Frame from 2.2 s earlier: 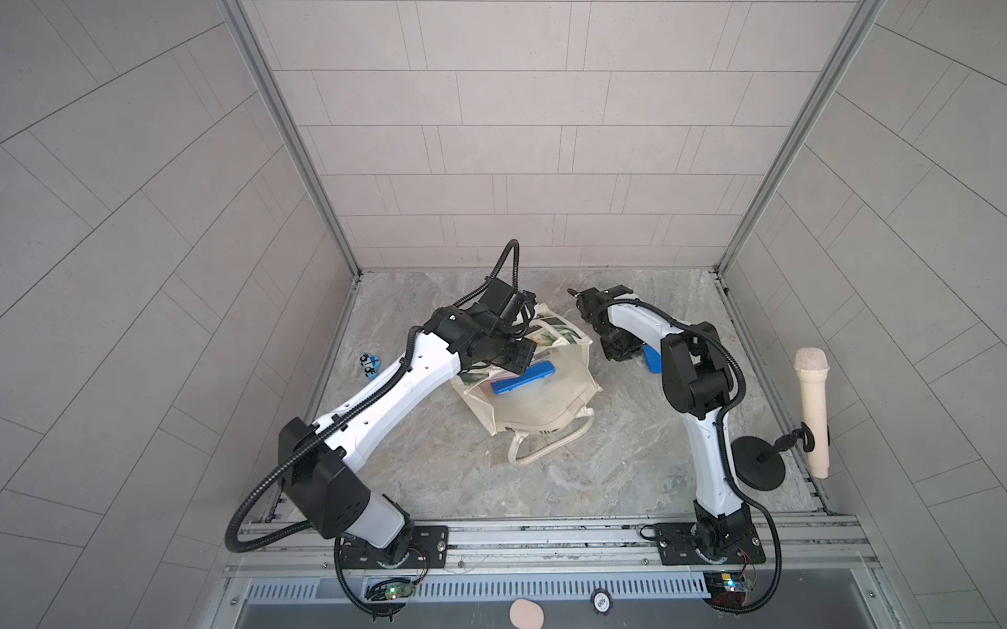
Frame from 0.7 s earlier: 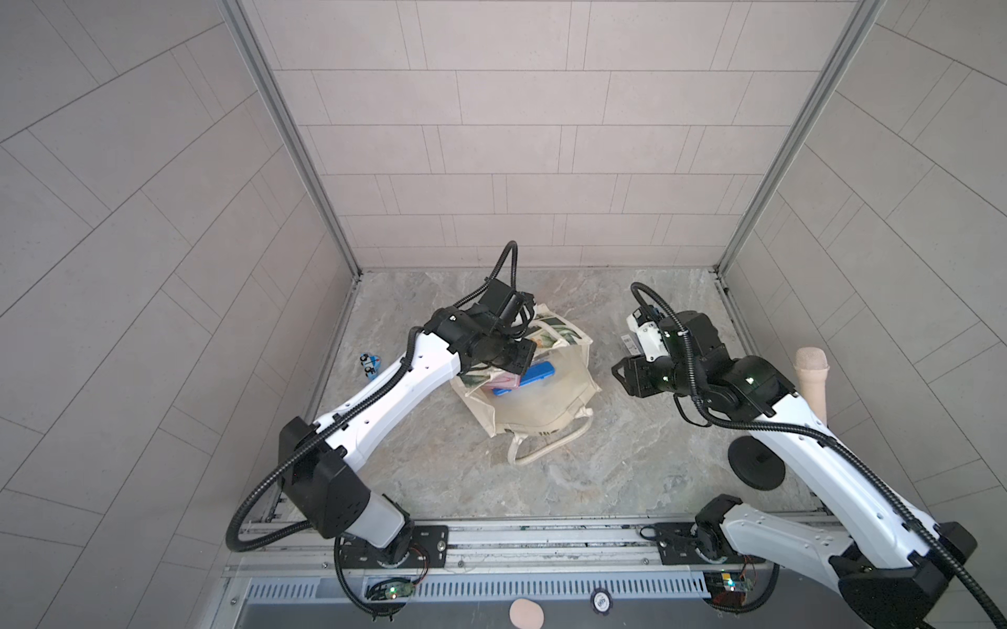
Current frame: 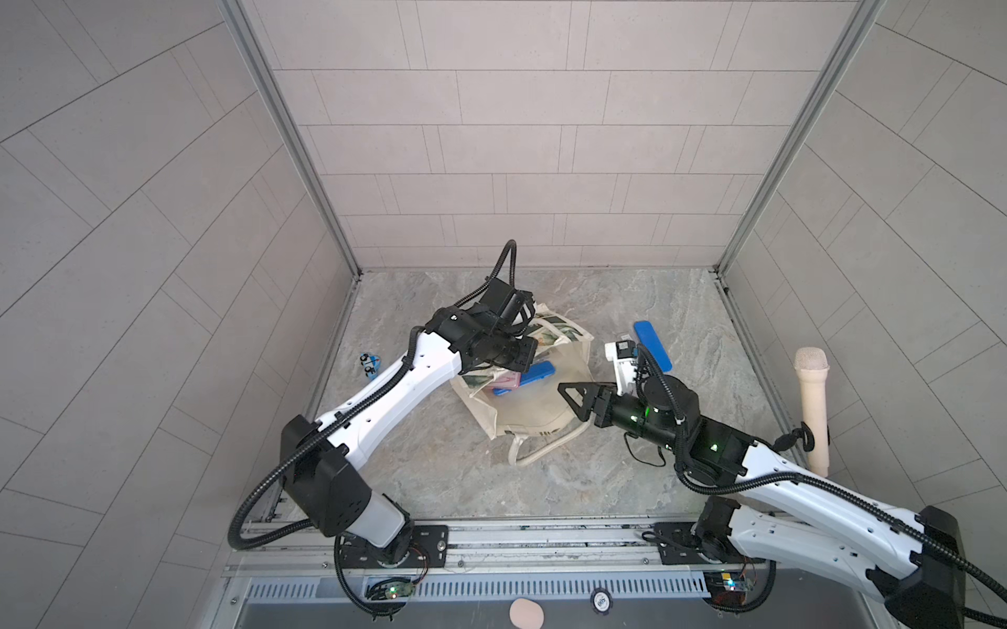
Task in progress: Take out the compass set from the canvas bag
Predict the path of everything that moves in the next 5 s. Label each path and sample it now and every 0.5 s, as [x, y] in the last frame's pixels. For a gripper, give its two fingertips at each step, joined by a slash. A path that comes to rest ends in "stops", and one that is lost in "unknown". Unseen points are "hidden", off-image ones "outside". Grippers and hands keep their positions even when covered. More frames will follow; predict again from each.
pink compass case: [504, 379] [504, 379] [504, 379] [504, 379] [505, 380] [506, 380] [516, 378] [543, 376] [589, 374] [635, 371] [671, 373]
right gripper: [557, 385]/[560, 392] [532, 385]/[544, 406] [519, 381]/[529, 399] [506, 377]/[515, 397] [501, 378]/[510, 394] [503, 380]/[512, 392] [517, 381]/[524, 390] [554, 381]/[559, 387] [598, 378]/[600, 385] [642, 375]/[642, 383] [677, 376]/[675, 385]

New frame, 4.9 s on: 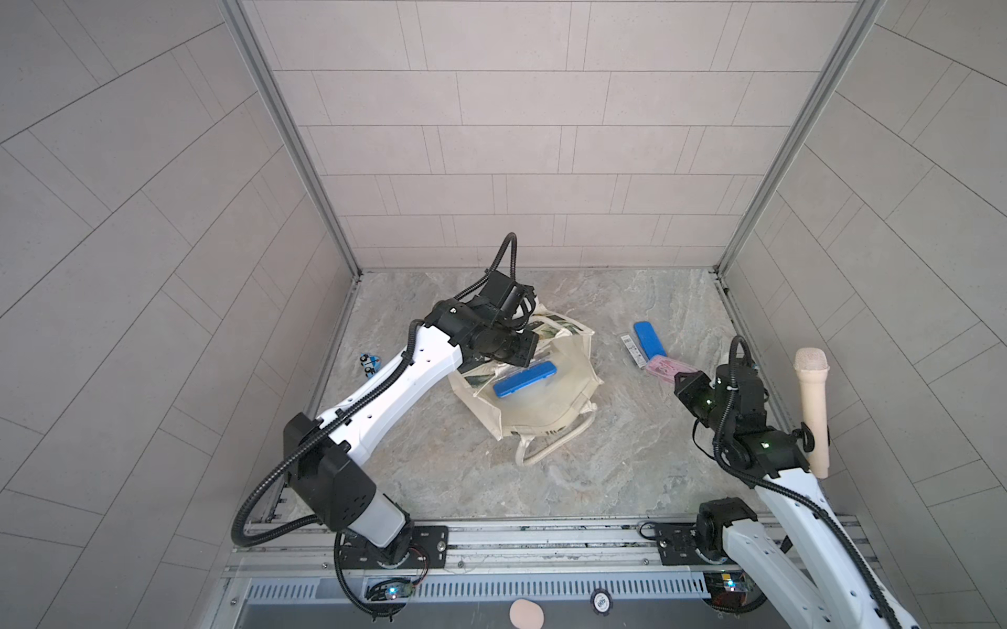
pink compass case: [672, 370] [669, 385] [666, 390] [665, 394] [664, 398] hidden hidden [664, 398] stops
left gripper: [526, 338]/[532, 332] [529, 335]/[535, 329] [529, 335]/[535, 329] [526, 338]/[532, 332] [524, 341]/[530, 335] [522, 341]/[528, 335] [520, 340]/[526, 334] [518, 344]/[524, 337] [519, 358]/[525, 352] [524, 366]/[530, 360] [528, 361]/[534, 355]
right gripper: [677, 373]/[675, 382] [678, 387]/[675, 395] [677, 390]/[672, 398] [679, 395]/[673, 404] [666, 397]/[659, 406] [589, 383]/[589, 391] [534, 380]/[542, 392] [526, 387]/[537, 404] [537, 384]/[544, 398] stops

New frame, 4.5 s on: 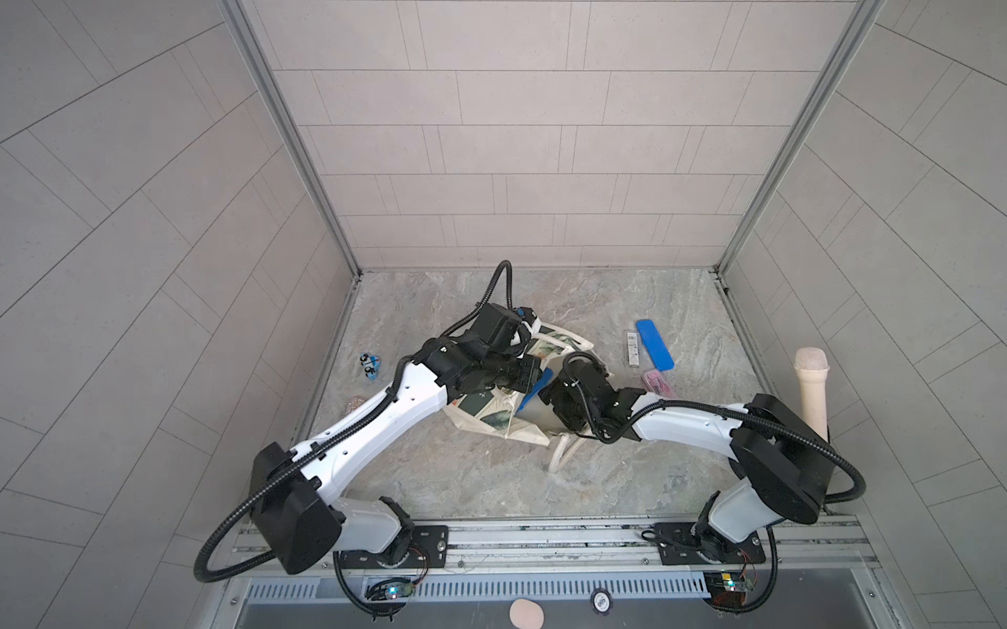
cream canvas bag: [522, 385] [524, 385] [525, 385] [522, 383] [519, 380] [514, 378] [511, 363] [524, 353] [537, 367] [538, 382] [539, 383]
blue compass case: [533, 392] [534, 390] [534, 388] [530, 387] [524, 386] [518, 388] [520, 378] [528, 363] [528, 369] [534, 385] [535, 385]
left gripper: [524, 366]/[530, 360] [528, 361]/[534, 355] [530, 359]/[536, 353] [529, 361]/[535, 355] [523, 361]/[529, 354] [515, 352]/[522, 345] [518, 326]/[524, 320] [531, 303]/[537, 296] [529, 337]/[535, 331] [532, 350]/[539, 344] [535, 349]/[541, 342]
right gripper: [540, 387]/[544, 399] [535, 386]/[539, 399] [531, 384]/[535, 398] [528, 379]/[533, 393] [563, 369]/[567, 379] [584, 376]/[587, 383] [589, 386]/[592, 393] [614, 396]/[617, 404] [609, 400]/[612, 407] [553, 400]/[558, 409] [537, 396]/[544, 409]

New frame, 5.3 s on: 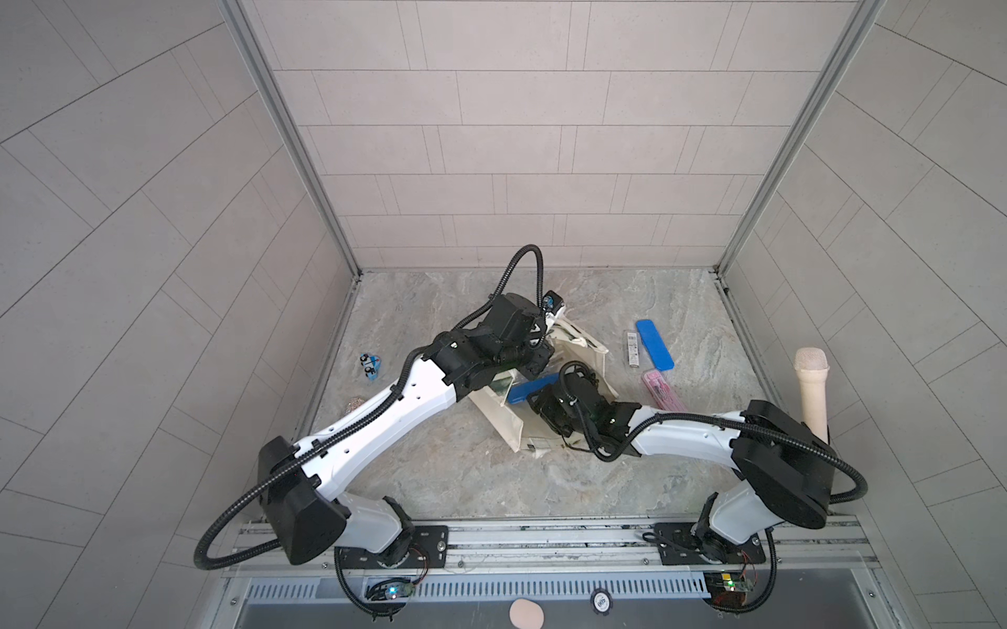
cream canvas bag: [540, 384] [540, 385] [541, 387] [540, 383] [539, 381] [534, 379] [524, 383] [517, 394] stops
blue compass case: [537, 385] [536, 385] [536, 386] [544, 390] [568, 392] [615, 387] [630, 380] [636, 394] [633, 414] [631, 403] [625, 377]
clear compass case: hidden hidden hidden hidden [518, 386] [515, 385] [504, 388] [497, 396] stops
left gripper: [537, 348]/[543, 341] [535, 354]/[541, 348] [533, 360]/[539, 354] [530, 360]/[536, 354] [527, 360]/[533, 354] [522, 359]/[528, 353] [509, 358]/[516, 351] [502, 361]/[508, 355] [503, 366]/[509, 360] stops
right gripper: [527, 393]/[535, 409] [525, 389]/[532, 405] [524, 385]/[530, 401] [545, 386]/[545, 397] [578, 386]/[575, 394] [627, 381]/[624, 388] [641, 374]/[639, 382] [645, 388]/[644, 396] [641, 409]/[640, 417] [638, 397]/[636, 405] [631, 372]/[628, 380]

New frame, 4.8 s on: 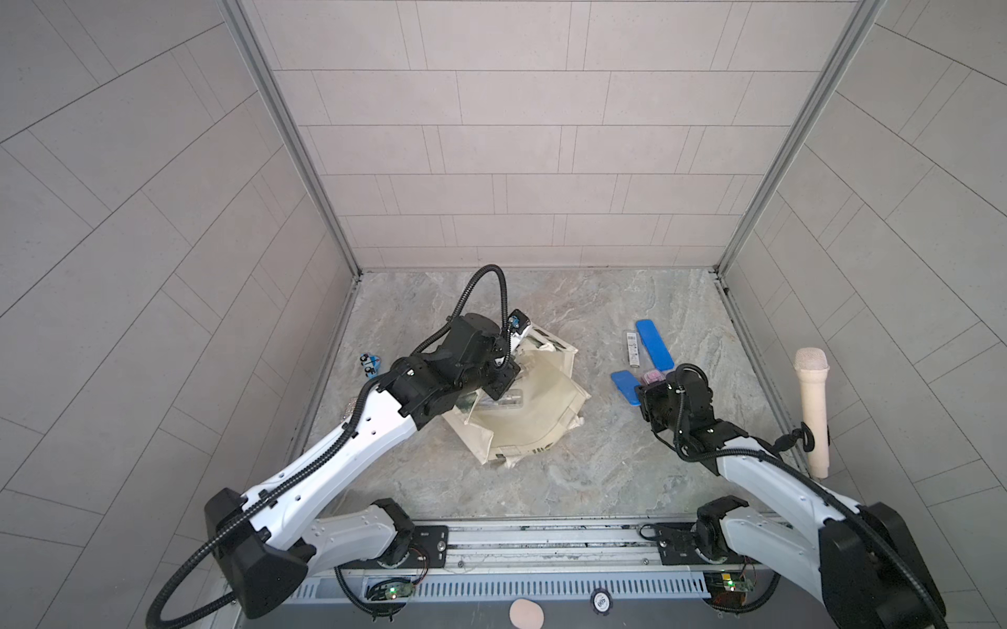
blue compass case: [632, 390] [616, 362] [606, 350] stops
right gripper: [639, 385]/[636, 393] [623, 356]/[620, 364] [617, 344]/[617, 359] [617, 347]/[623, 371] [607, 368]/[614, 384] [609, 389]/[617, 402] [617, 397]/[627, 412] [619, 394]/[627, 407] [587, 374]/[592, 384] [540, 387]/[546, 395] [522, 392]/[529, 401]

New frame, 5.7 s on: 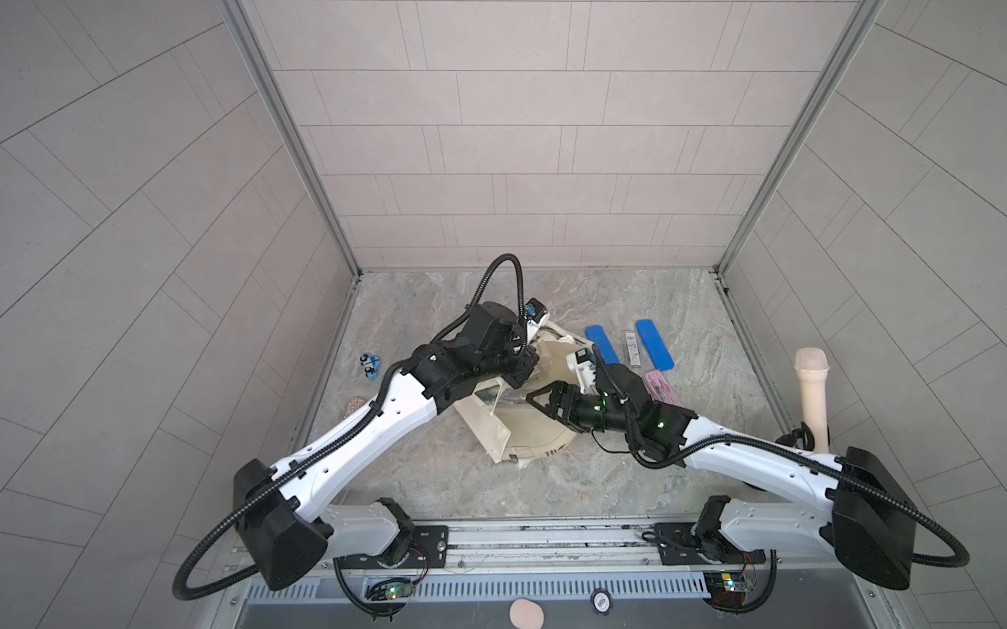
cream canvas bag: [524, 393] [525, 393] [528, 393] [532, 393] [537, 393] [537, 393] [538, 392] [538, 392] [539, 391] [547, 389] [570, 387]
clear compass case: [514, 396] [516, 396] [519, 395] hidden hidden hidden hidden hidden hidden hidden [571, 393]
right gripper: [526, 393]/[533, 404] [524, 390]/[538, 407] [522, 387]/[537, 406] [521, 386]/[534, 406] [521, 385]/[530, 406] [523, 379]/[530, 400] [527, 373]/[530, 395] [527, 378]/[530, 394] [531, 384]/[534, 394] [545, 389]/[548, 397] [574, 399]/[577, 406]

